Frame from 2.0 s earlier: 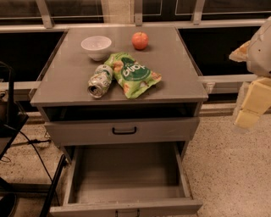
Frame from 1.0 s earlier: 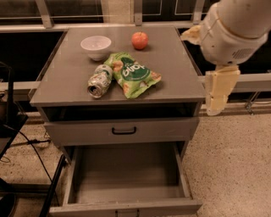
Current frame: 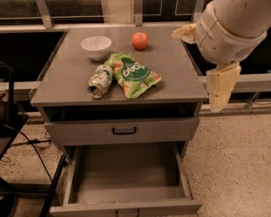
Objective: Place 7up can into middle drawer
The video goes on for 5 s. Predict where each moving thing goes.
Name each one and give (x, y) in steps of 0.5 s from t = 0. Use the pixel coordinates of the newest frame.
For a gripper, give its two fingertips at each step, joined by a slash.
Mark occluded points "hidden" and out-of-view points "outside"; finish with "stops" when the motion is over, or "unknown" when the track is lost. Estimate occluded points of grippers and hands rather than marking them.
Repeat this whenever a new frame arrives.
white gripper with yellow fingers: (172, 35)/(216, 111) (145, 32)/(199, 106) (133, 32)/(197, 101) (126, 31)/(193, 99) (110, 27)/(182, 90) (91, 34)/(164, 86) (79, 42)/(148, 85) (75, 46)/(141, 85) (79, 43)/(141, 83) (77, 38)/(134, 78) (76, 38)/(129, 78)

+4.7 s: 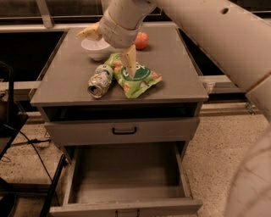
white and green 7up can: (100, 81) (100, 81) (100, 81) (100, 81) (100, 81) (100, 81) (100, 81) (100, 81) (99, 81) (93, 80) (91, 79)
white gripper with yellow fingers: (76, 36)/(132, 77) (75, 39)/(127, 79) (76, 44)/(123, 81) (78, 49)/(119, 82) (79, 54)/(116, 83) (80, 58)/(112, 83) (79, 63)/(111, 85) (78, 68)/(110, 88) (76, 72)/(109, 90) (78, 77)/(104, 90) (80, 79)/(103, 90)

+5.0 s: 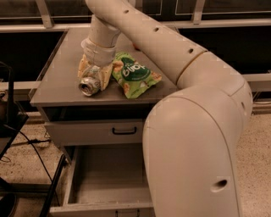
white and green 7up can: (91, 79) (91, 78) (90, 74) (91, 65) (104, 68) (120, 77) (130, 86) (135, 96) (133, 113) (127, 130) (119, 135)
white gripper with yellow fingers: (80, 79)/(103, 90) (79, 78)/(103, 89) (77, 75)/(102, 86) (77, 64)/(106, 77) (90, 64)/(119, 83) (106, 70)/(133, 95) (113, 77)/(138, 105) (121, 85)/(136, 115) (123, 98)/(129, 131) (123, 111)/(121, 147) (116, 116)/(111, 151)

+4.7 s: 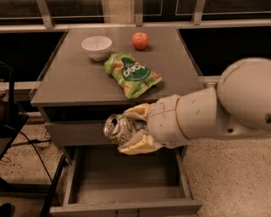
white and green 7up can: (125, 133) (116, 136) (111, 142) (109, 151) (108, 160) (108, 164) (105, 165) (103, 168) (102, 169) (102, 170) (104, 170)
white gripper with yellow fingers: (122, 114)/(119, 150) (113, 117)/(108, 152) (109, 124)/(102, 158) (106, 134)/(100, 166) (104, 144)/(98, 174) (105, 147)/(99, 177) (104, 150)/(97, 179) (101, 154)/(96, 180) (100, 156)/(95, 181) (100, 157)/(95, 182) (102, 159)/(98, 182)

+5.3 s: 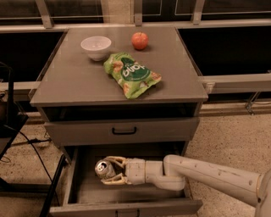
white and green 7up can: (106, 170) (108, 170) (109, 169) (106, 170) (104, 171) (101, 173) (100, 175) (100, 175) (100, 177) (101, 179) (101, 180)
white gripper with yellow fingers: (104, 159)/(101, 181) (106, 159)/(103, 180) (108, 159)/(104, 179) (105, 159)/(101, 179) (102, 160)/(99, 180) (99, 162)/(96, 182) (99, 164)/(96, 184) (99, 165)/(96, 185) (99, 167)/(96, 186) (100, 169)/(96, 188) (100, 170)/(97, 189)

